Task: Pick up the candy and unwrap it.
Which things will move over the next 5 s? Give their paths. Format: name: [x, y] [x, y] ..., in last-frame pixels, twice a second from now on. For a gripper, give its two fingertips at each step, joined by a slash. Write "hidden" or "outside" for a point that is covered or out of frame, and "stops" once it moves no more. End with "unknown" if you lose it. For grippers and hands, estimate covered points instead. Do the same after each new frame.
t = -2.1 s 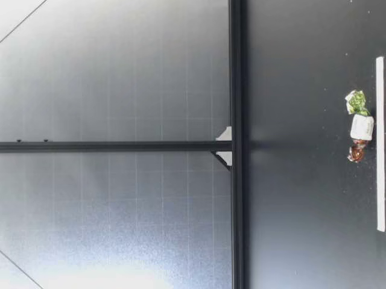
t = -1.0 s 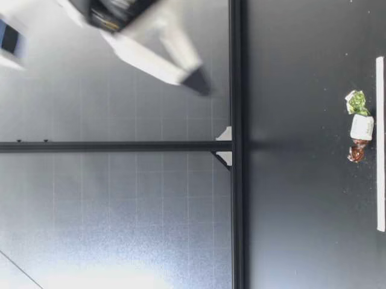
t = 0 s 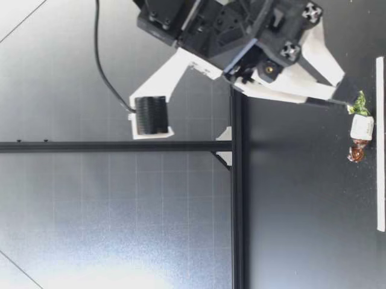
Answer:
wrapped candy: [360, 126] [360, 126] [299, 140] [238, 155] [205, 160] [178, 163] [152, 166] [148, 167] [146, 168] [151, 170] [150, 172]
robot's left gripper: outside outside outside outside [134, 231]/[141, 249] [134, 209]/[141, 224] [132, 201]/[139, 215] [138, 200]/[138, 201] [129, 219]/[129, 219] [128, 210]/[128, 210] [128, 211]/[128, 211]
robot's right gripper: [342, 94]/[312, 97] [354, 97]/[325, 99] [331, 101]/[331, 101] [236, 115]/[236, 115] [173, 106]/[173, 106] [160, 117]/[160, 117] [156, 121]/[156, 121] [160, 123]/[160, 123] [137, 109]/[137, 109] [135, 111]/[135, 111] [116, 119]/[131, 119]

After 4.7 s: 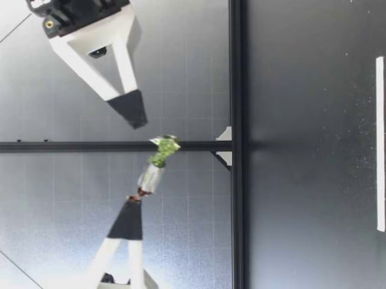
wrapped candy: [153, 171] [149, 172] [148, 171] [142, 166] [132, 164] [128, 166] [133, 168] [145, 169] [156, 170] stops
robot's left gripper: [130, 210]/[130, 210] [125, 211]/[125, 211] [129, 212]/[129, 212] [131, 214]/[131, 214] [132, 202]/[132, 202] [127, 211]/[127, 211] [128, 209]/[128, 209] [148, 212]/[148, 212] [142, 217]/[142, 217] stops
robot's right gripper: [126, 112]/[127, 112] [130, 134]/[147, 130] [144, 143]/[154, 138] [134, 115]/[134, 115] [125, 129]/[125, 129] [116, 122]/[116, 121] [115, 133]/[126, 130] [116, 134]/[93, 140] [115, 152]/[86, 156] [132, 166]/[111, 165] [138, 164]/[124, 164]

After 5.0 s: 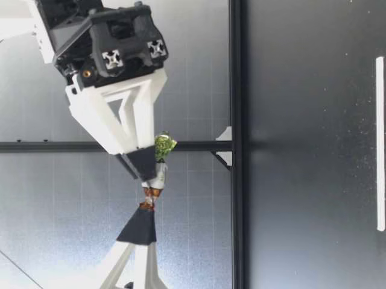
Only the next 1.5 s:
wrapped candy: [156, 170] [167, 178] [163, 179] [160, 182]
robot's left gripper: [142, 217]/[142, 217] [150, 221]/[150, 221] [160, 221]/[152, 227] [161, 200]/[151, 200]
robot's right gripper: [138, 164]/[124, 164] [140, 163]/[140, 162] [136, 165]/[135, 165] [132, 168]/[132, 168]

